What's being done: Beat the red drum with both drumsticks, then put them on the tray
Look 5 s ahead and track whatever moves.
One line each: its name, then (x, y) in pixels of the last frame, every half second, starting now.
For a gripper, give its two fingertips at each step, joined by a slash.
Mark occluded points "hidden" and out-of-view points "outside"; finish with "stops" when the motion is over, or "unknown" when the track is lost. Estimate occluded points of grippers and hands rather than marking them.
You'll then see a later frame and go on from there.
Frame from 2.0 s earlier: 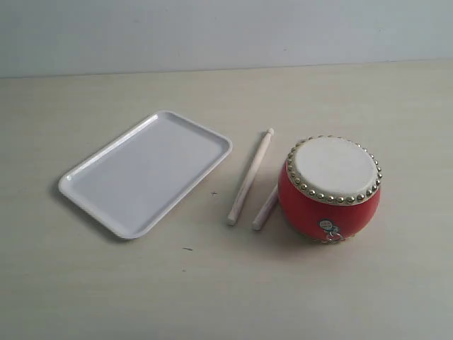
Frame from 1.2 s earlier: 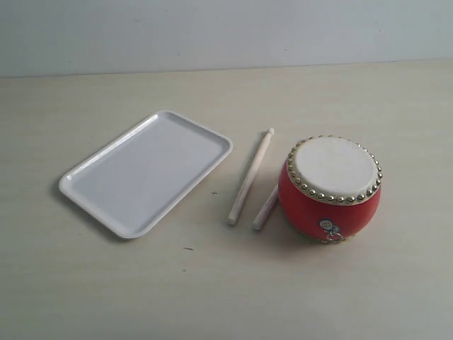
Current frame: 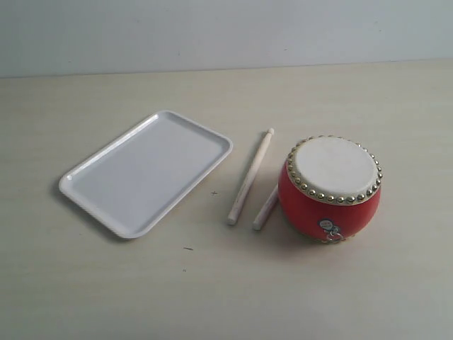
robot's right gripper: outside outside outside outside outside outside (299, 47)/(299, 47) (259, 185)/(262, 185) (232, 187)/(235, 187) (211, 212)/(214, 212) (250, 217)/(264, 219)

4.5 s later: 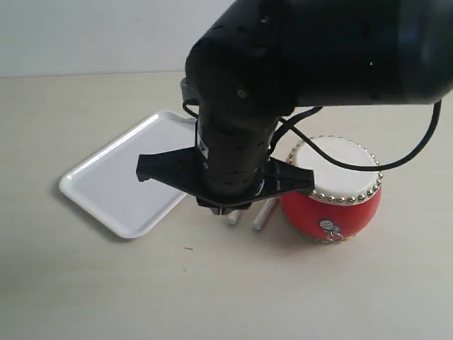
robot's right gripper: (218, 208)/(221, 208) (250, 217)/(265, 219) (247, 217)/(270, 222) (250, 216)/(272, 221) (251, 218)/(273, 222) (253, 219)/(274, 223) (255, 219)/(276, 224) (257, 221)/(277, 226) (262, 222)/(273, 224) (258, 201)/(269, 204) (195, 123)/(209, 124)

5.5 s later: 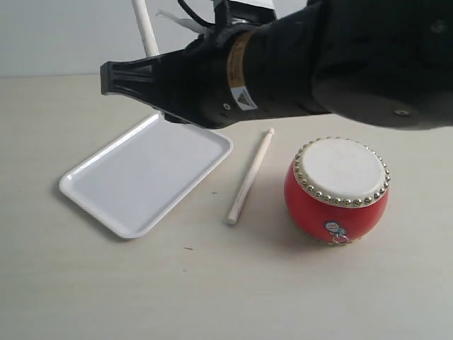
wooden drumstick: (144, 25) (101, 93) (77, 134) (83, 137) (89, 140) (96, 156) (72, 189) (48, 185) (30, 183) (34, 190) (36, 191)
robot's left gripper: outside outside outside outside outside (49, 162)/(49, 162) (52, 193)/(58, 170) (59, 204)/(66, 179) (66, 227)/(75, 203) (67, 224)/(74, 206) (68, 223)/(73, 207)
robot's right gripper: (155, 99)/(171, 99) (147, 163)/(164, 161) (98, 213)/(118, 207) (99, 213)/(119, 208) (100, 213)/(120, 208) (101, 233)/(120, 231) (85, 250)/(104, 248) (51, 257)/(70, 258) (29, 251)/(48, 252) (37, 256)/(56, 256) (40, 259)/(59, 259)

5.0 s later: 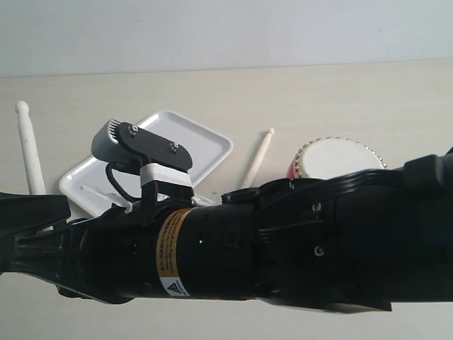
wooden drumstick: (36, 191) (38, 188) (40, 177) (40, 179) (35, 163) (30, 159) (26, 156) (26, 154) (25, 149) (25, 147) (25, 145)
robot's left gripper: (68, 223)/(73, 207) (68, 223)/(73, 205) (68, 220)/(71, 211) (68, 220)/(71, 214) (62, 200)/(66, 193) (55, 197)/(60, 192) (51, 193)/(56, 188) (52, 193)/(57, 188) (53, 190)/(58, 185) (54, 187)/(58, 182) (54, 186)/(58, 181)
robot's right gripper: (40, 259)/(59, 259) (39, 266)/(57, 265) (35, 265)/(54, 264) (31, 264)/(57, 263) (71, 207)/(133, 199) (205, 142)/(253, 142) (183, 179)/(222, 182) (215, 182)/(249, 188) (211, 192)/(243, 198) (213, 188)/(245, 197) (218, 193)/(249, 202)

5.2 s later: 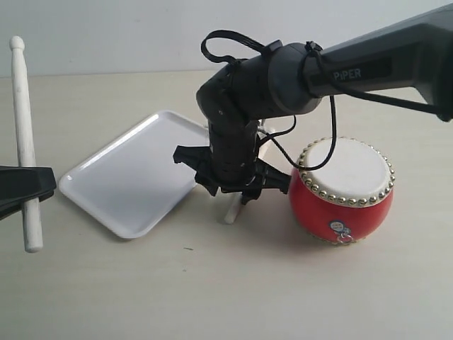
wooden drumstick: (26, 144) (26, 148) (25, 144) (23, 144) (13, 155) (9, 154) (27, 159) (79, 177) (95, 175) (112, 174) (143, 174)
wooden drumstick: (250, 176) (251, 176) (250, 176) (253, 167) (237, 70) (331, 113) (408, 167) (416, 188) (420, 177) (424, 166) (437, 169)
robot's left gripper: (55, 185)/(59, 180) (56, 189)/(60, 183) (56, 186)/(59, 181) (53, 184)/(58, 179) (34, 194)/(42, 189) (6, 204)/(19, 207) (6, 195)/(19, 200) (59, 217)/(68, 227) (86, 216)/(95, 225) (96, 212)/(105, 221) (108, 214)/(117, 223)
robot's right gripper: (215, 192)/(246, 201) (221, 186)/(253, 194) (227, 193)/(253, 199) (242, 189)/(253, 191) (226, 91)/(240, 86) (371, 153)/(388, 145) (446, 246)/outside outside outside (448, 235)/outside outside

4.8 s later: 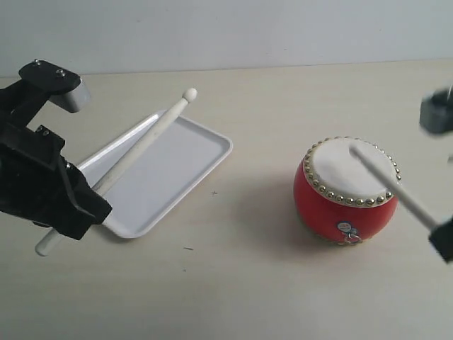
wooden drumstick: (116, 172) (192, 172) (261, 172) (246, 186) (253, 137) (270, 206) (286, 124) (279, 84) (277, 92) (270, 169) (265, 159)
wooden drumstick: (423, 216) (447, 135) (450, 119) (442, 162) (426, 215) (446, 102) (445, 188) (433, 200) (406, 210) hidden (441, 145)
robot's left gripper: (97, 209)/(106, 218) (176, 202)/(184, 212) (236, 207)/(243, 218) (217, 215)/(224, 226) (211, 175)/(218, 187) (238, 247)/(245, 258) (252, 181)/(260, 192) (242, 147)/(250, 158) (239, 152)/(247, 164) (235, 214)/(242, 224) (230, 222)/(237, 233)
robot's right gripper: (452, 258)/outside outside outside outside outside outside outside outside (447, 279)/outside outside outside

